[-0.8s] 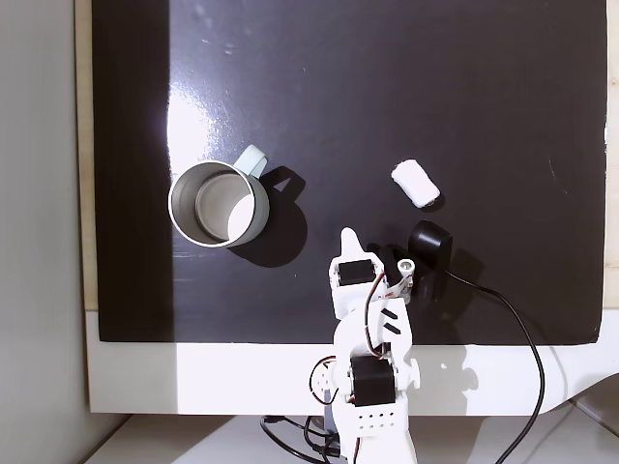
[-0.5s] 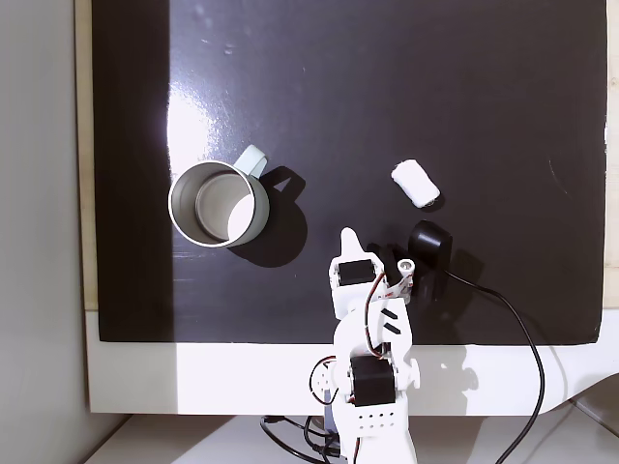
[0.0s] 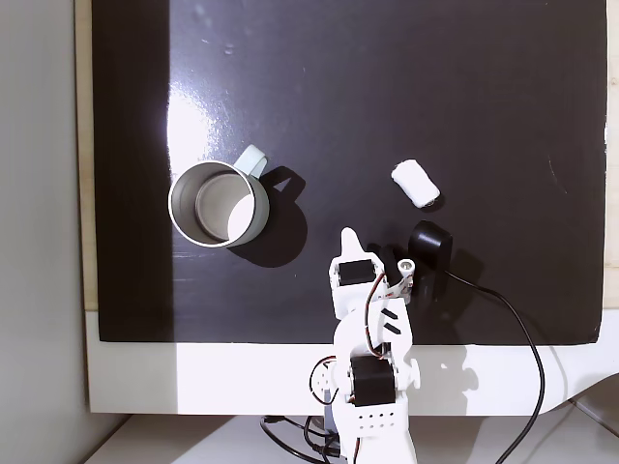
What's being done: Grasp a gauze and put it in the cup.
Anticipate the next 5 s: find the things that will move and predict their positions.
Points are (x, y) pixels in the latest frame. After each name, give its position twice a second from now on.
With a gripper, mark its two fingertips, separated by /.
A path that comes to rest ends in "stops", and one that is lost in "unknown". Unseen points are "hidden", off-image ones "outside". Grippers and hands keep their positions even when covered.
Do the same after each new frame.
white gauze roll: (415, 184) (415, 184) (415, 184) (415, 184) (415, 184) (415, 184) (412, 186) (388, 198) (342, 207) (269, 208) hidden
gripper: (353, 231)/(353, 230) (365, 218)/(365, 218) (386, 194)/(397, 175) (407, 191)/(432, 168) (404, 192)/(432, 167) (411, 197)/(436, 176) (412, 196)/(418, 192) (387, 205)/(393, 198) (359, 214)/(364, 205) (272, 211)/(272, 201) (234, 199)/(231, 191)

